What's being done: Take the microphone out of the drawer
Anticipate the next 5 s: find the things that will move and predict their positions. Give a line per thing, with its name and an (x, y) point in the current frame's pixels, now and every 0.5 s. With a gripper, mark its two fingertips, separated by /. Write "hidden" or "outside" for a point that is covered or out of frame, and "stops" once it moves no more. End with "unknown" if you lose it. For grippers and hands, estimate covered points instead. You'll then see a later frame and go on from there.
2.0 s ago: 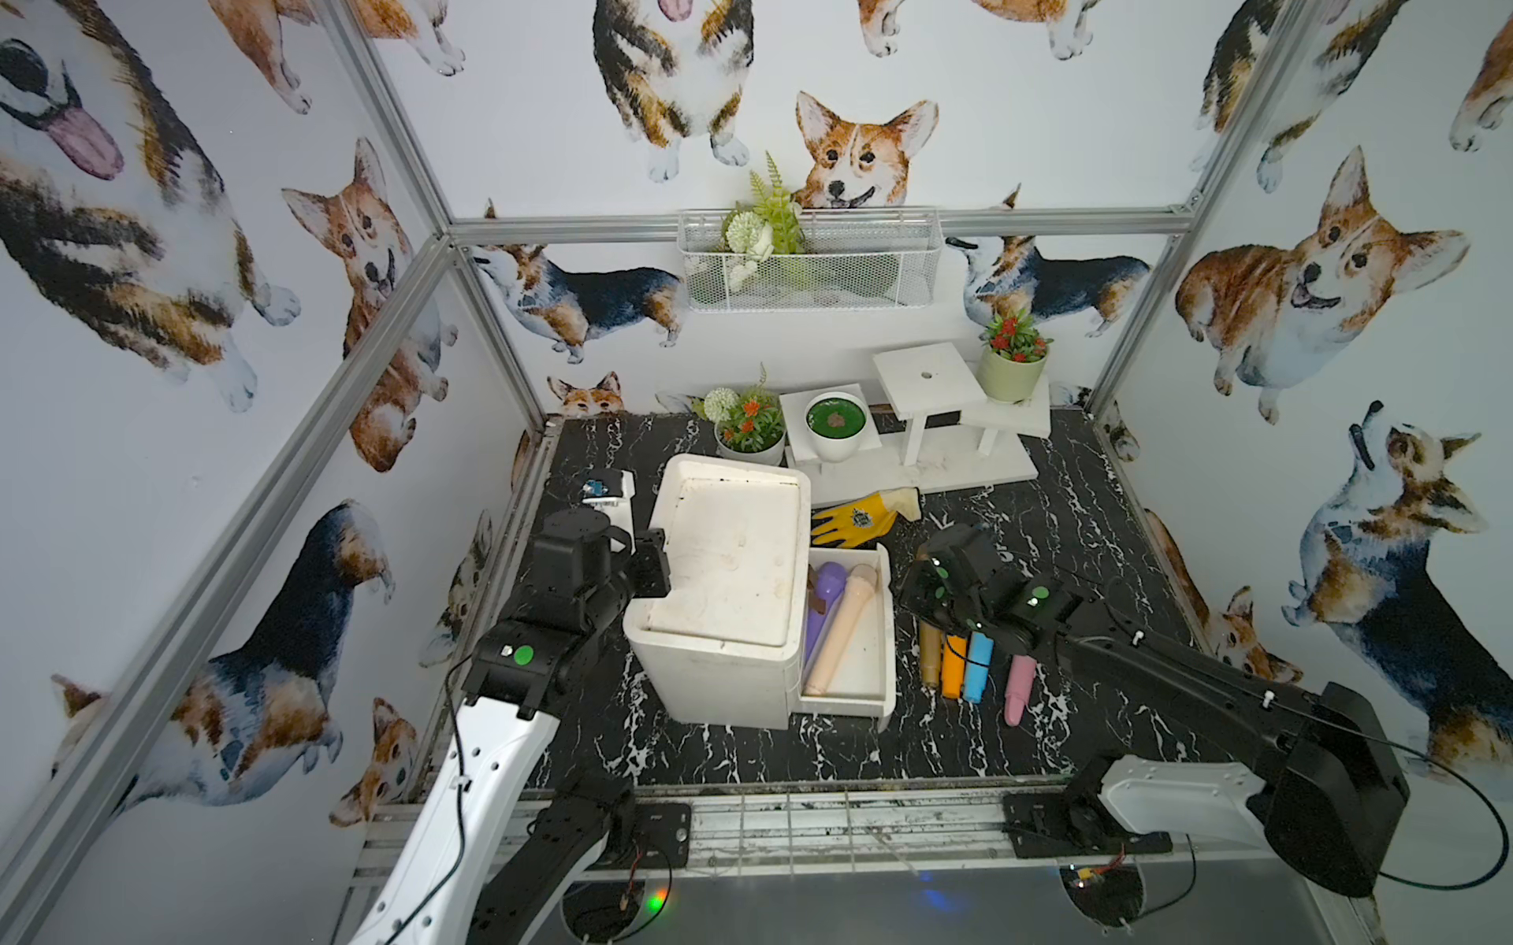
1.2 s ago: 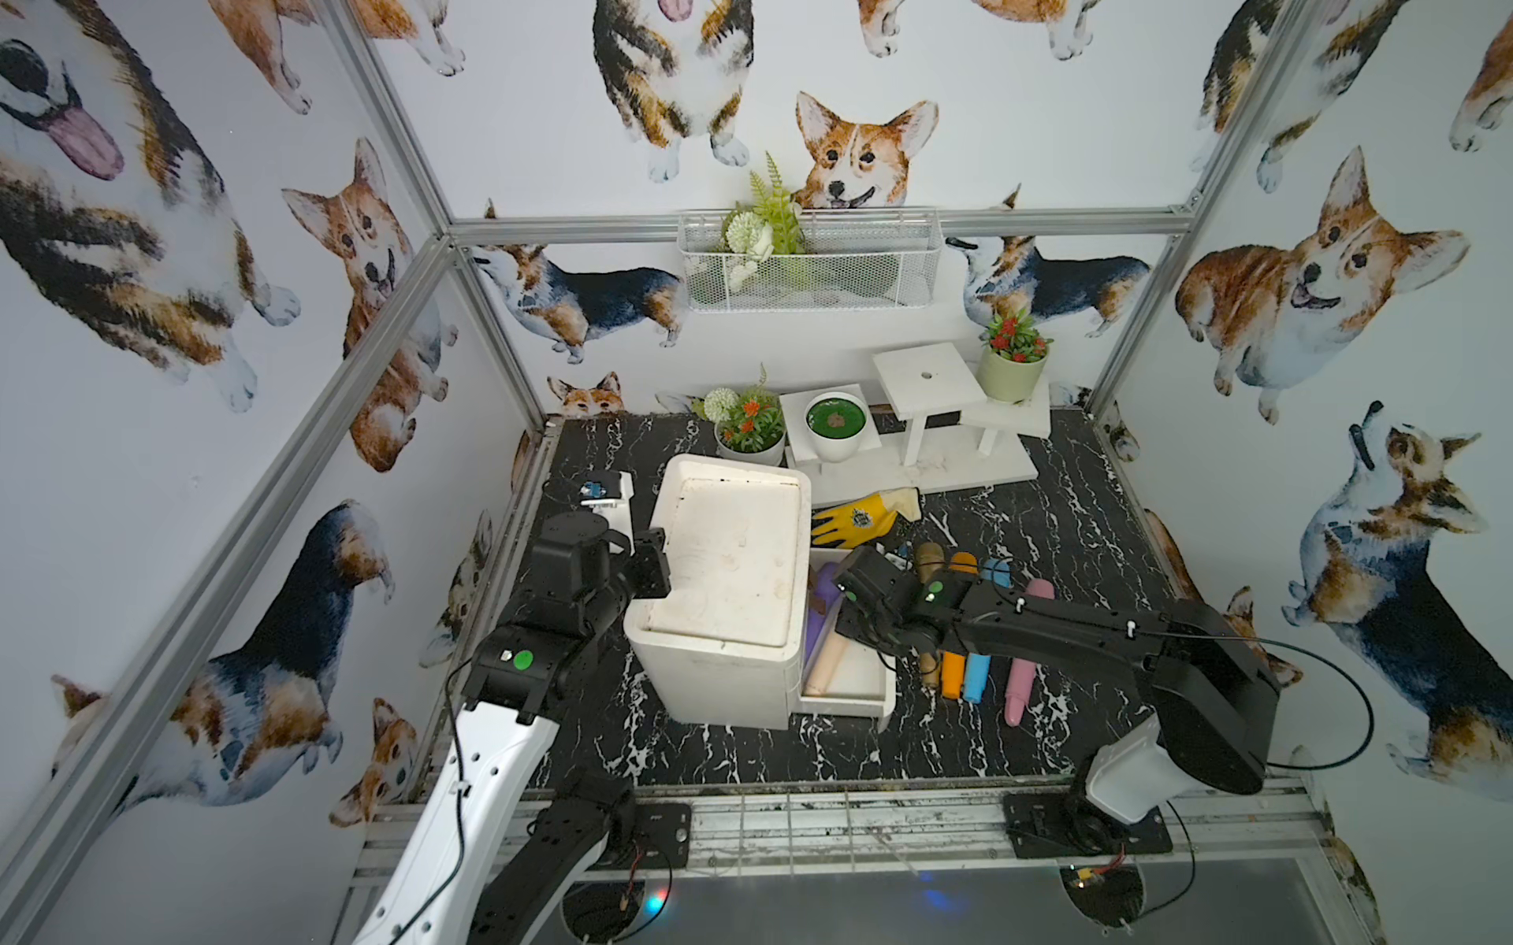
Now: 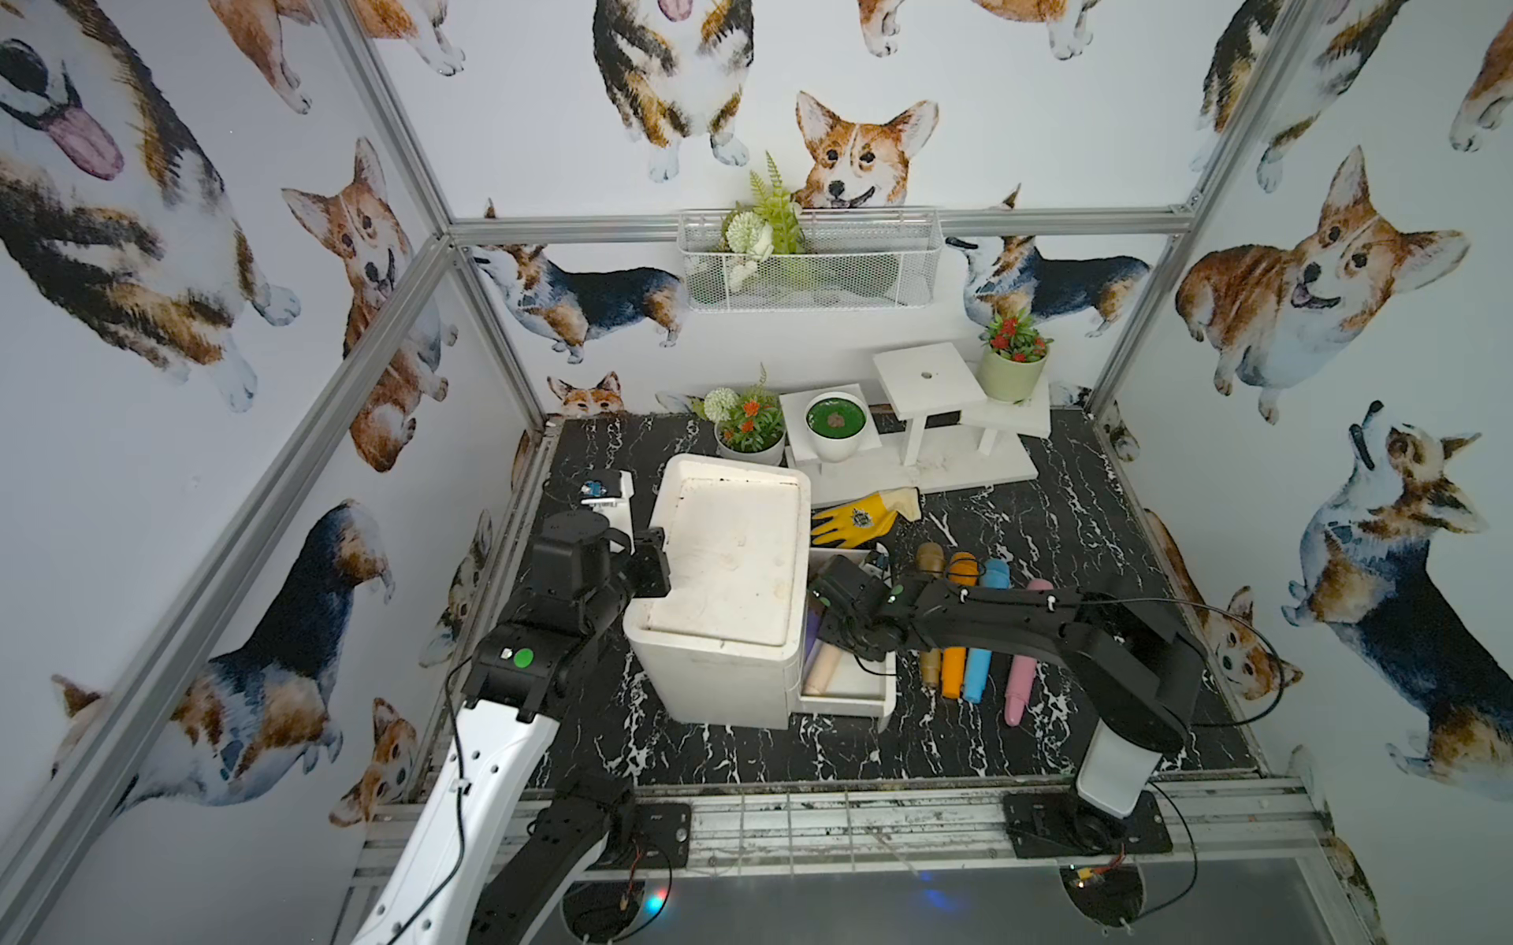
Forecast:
beige microphone: (839, 628) (844, 626) (874, 613) (903, 600) (986, 605) (1049, 623) (1070, 634) (1061, 639) (1046, 639) stops
right gripper: (830, 607)/(858, 610) (835, 602)/(860, 607) (862, 599)/(888, 603) (890, 597)/(916, 599) (972, 605)/(996, 612) (1034, 618)/(1060, 626) (1056, 623)/(1082, 630) (1046, 624)/(1074, 631) (1033, 619)/(1061, 627) stops

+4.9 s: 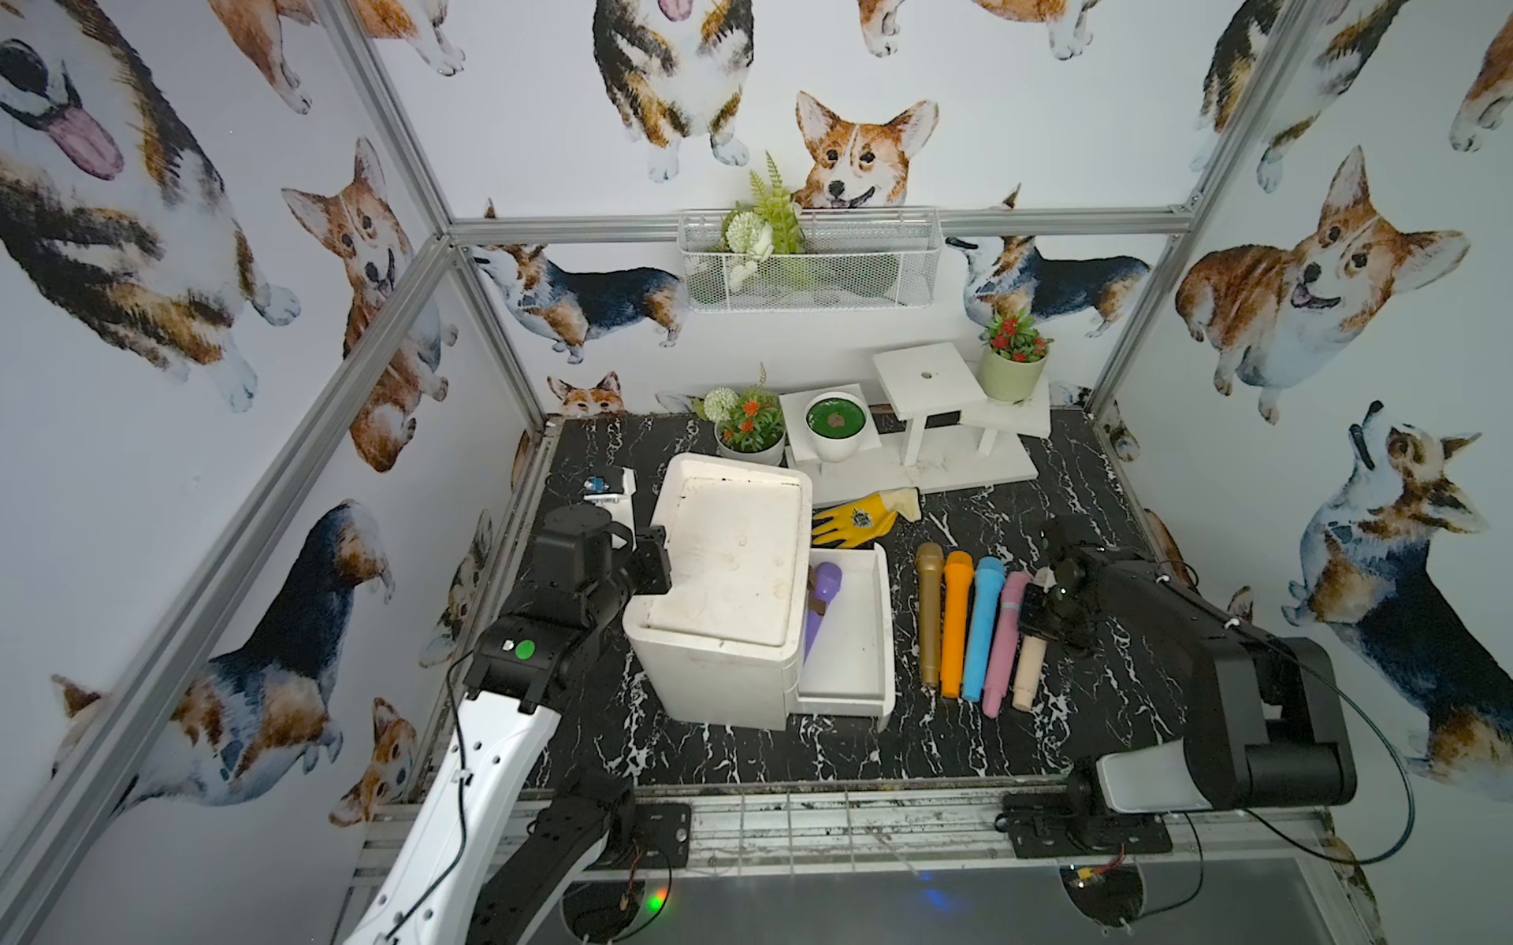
right gripper: (1026, 617)/(1057, 624) (1035, 619)/(1066, 628) (1047, 615)/(1072, 627) (1040, 605)/(1061, 621) (992, 593)/(1014, 610) (923, 590)/(940, 607) (849, 599)/(871, 611) (816, 602)/(841, 612) (806, 599)/(832, 609) stops

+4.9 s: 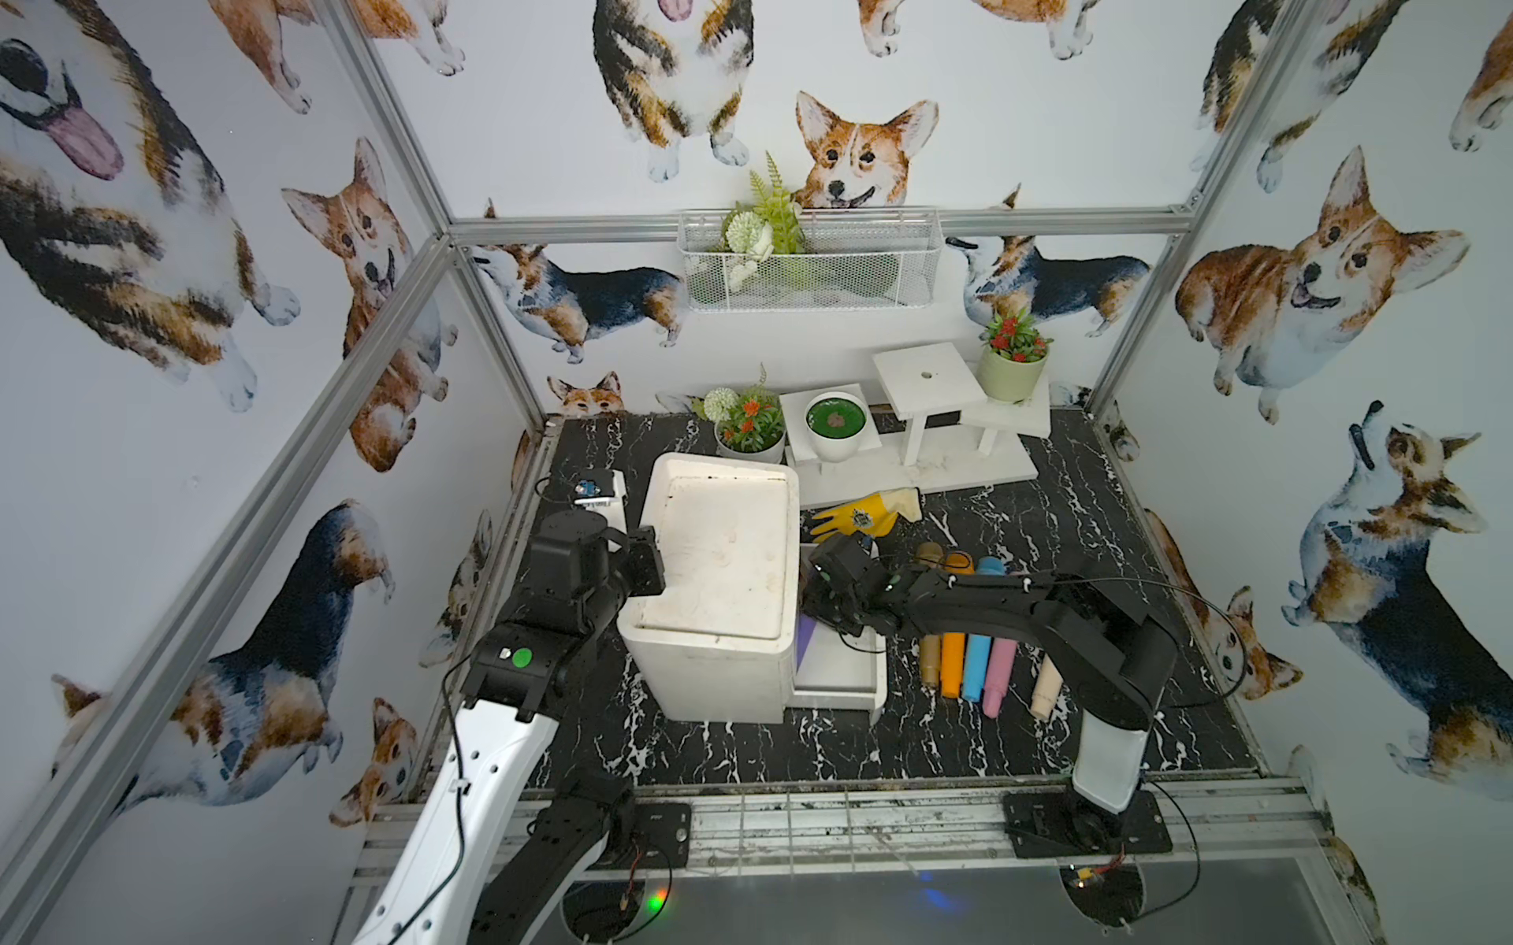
purple microphone: (809, 619) (813, 619) (824, 613) (860, 608) (937, 608) (1038, 624) (1090, 646) (1099, 650) (1085, 654) (1073, 658) (1069, 659)
right gripper: (801, 598)/(825, 605) (806, 596)/(829, 603) (817, 587)/(841, 594) (854, 580)/(877, 587) (935, 582)/(957, 590) (1037, 597)/(1059, 609) (1085, 615)/(1109, 624) (1097, 619)/(1121, 628) (1080, 621)/(1106, 631) (1070, 621)/(1097, 631) (1064, 620)/(1095, 631)

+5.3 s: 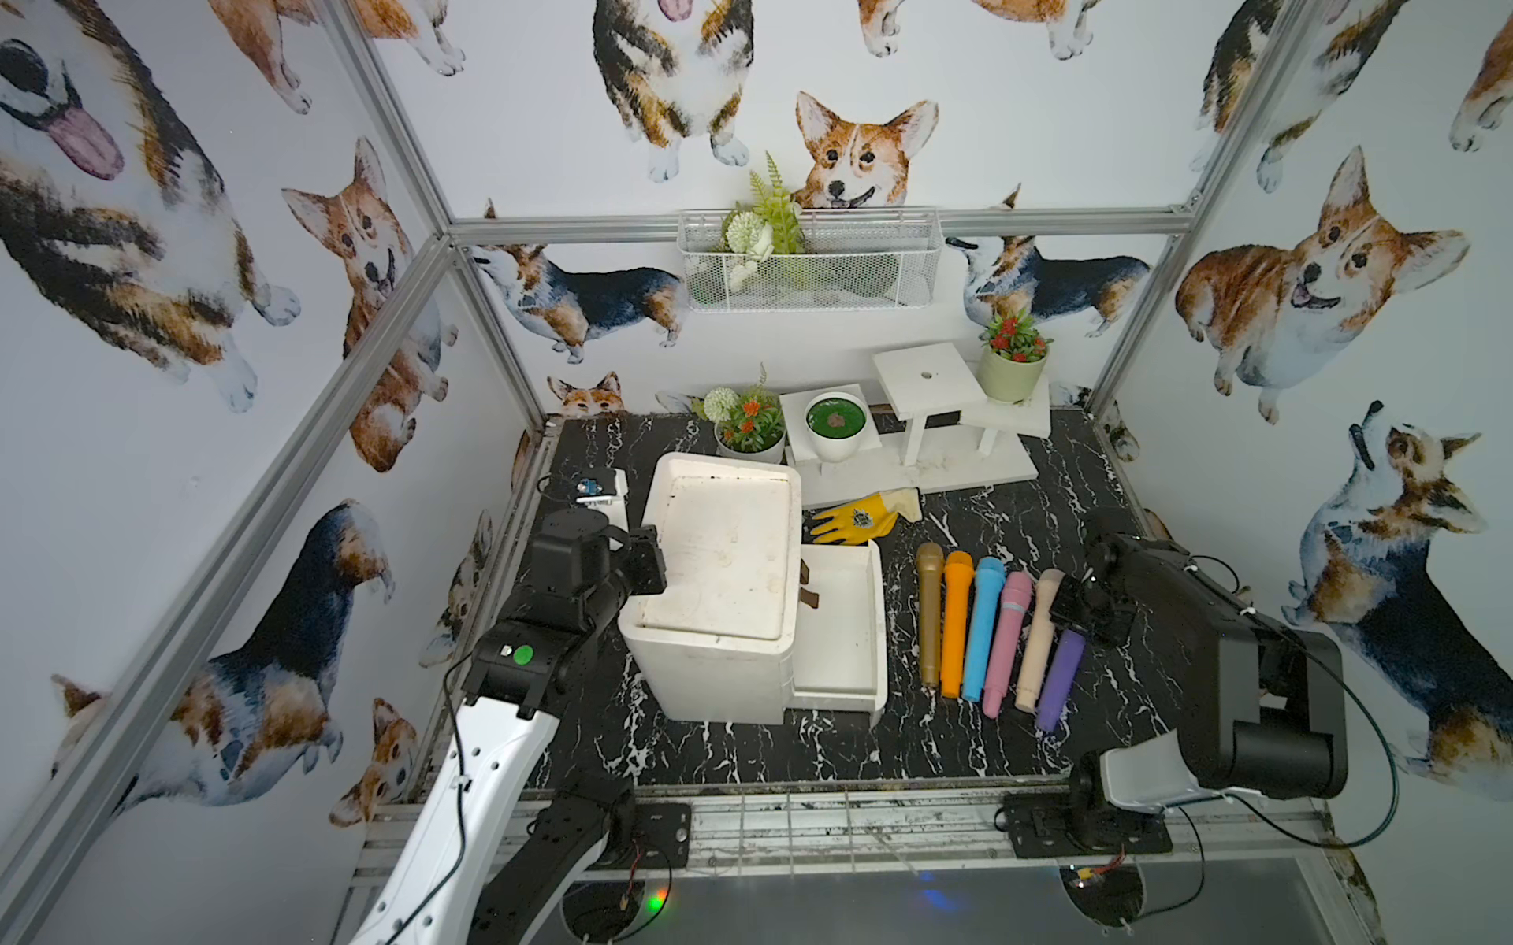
white drawer: (835, 628) (835, 628) (835, 628) (835, 628) (831, 628) (799, 627) hidden hidden hidden hidden hidden
left gripper: (655, 532)/(660, 588) (655, 532)/(660, 588) (655, 532)/(660, 588) (655, 532)/(660, 588) (655, 532)/(660, 588) (655, 532)/(660, 588) (653, 532)/(658, 590) (653, 532)/(657, 591) (664, 536)/(660, 591) (629, 491)/(634, 541) (577, 506)/(584, 550)
right gripper: (1062, 619)/(1097, 631) (1053, 600)/(1081, 619) (1012, 587)/(1033, 607) (945, 593)/(958, 605) (905, 604)/(913, 614) (860, 607)/(867, 618) (815, 604)/(820, 616) (804, 602)/(809, 614) (886, 579)/(894, 591) (979, 584)/(988, 595) (1026, 574)/(1038, 581)

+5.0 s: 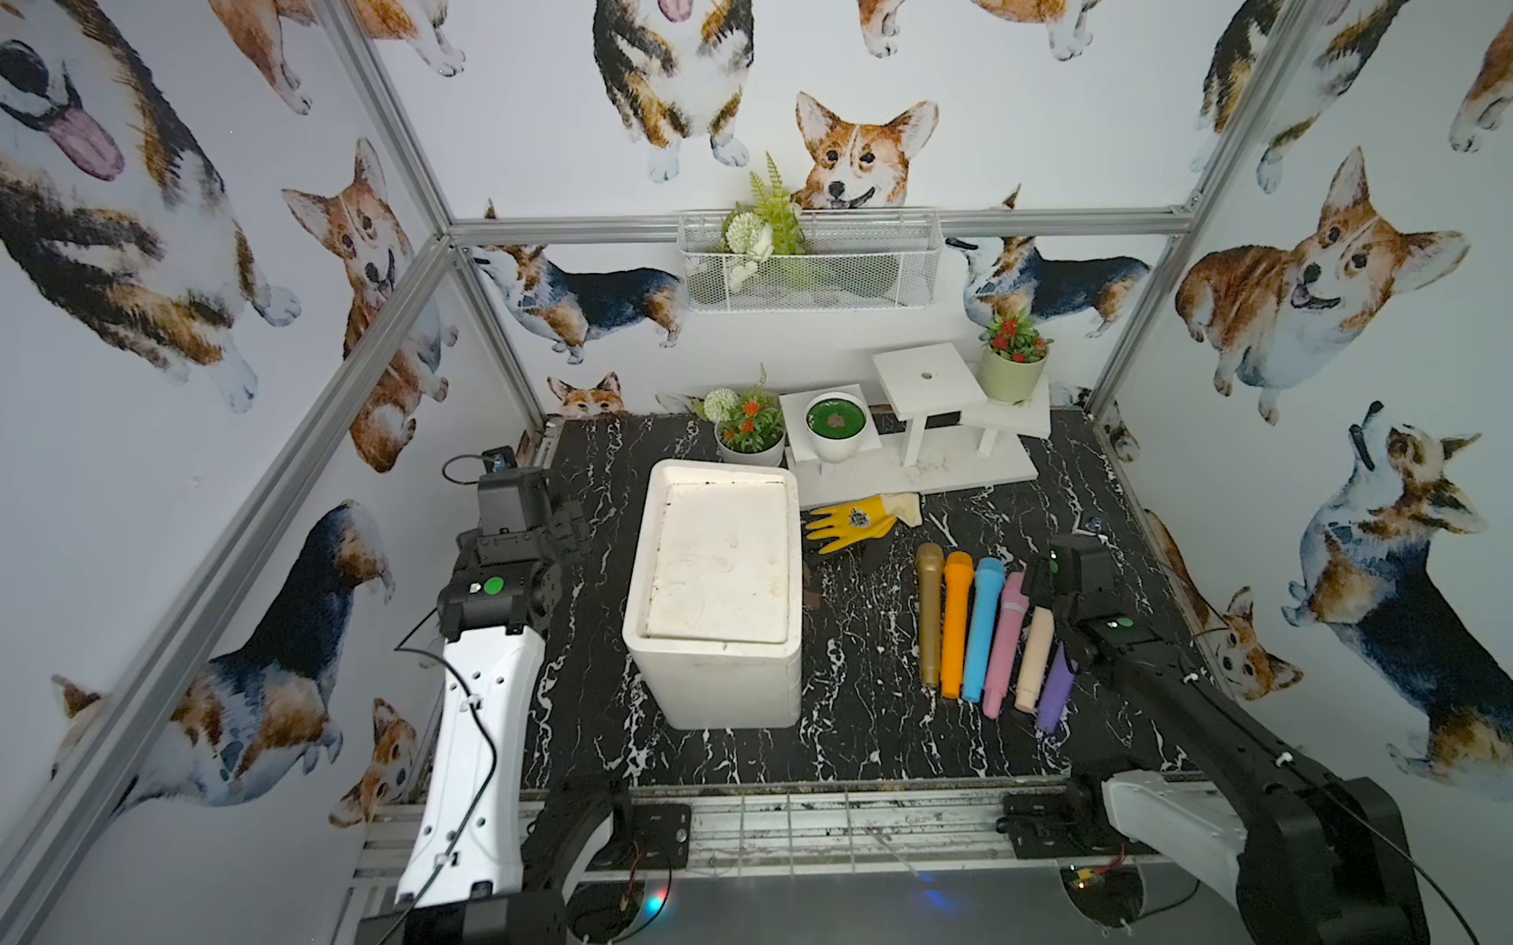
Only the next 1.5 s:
left gripper: (577, 506)/(584, 550) (589, 577)/(610, 595) (599, 559)/(645, 560) (596, 558)/(645, 560)

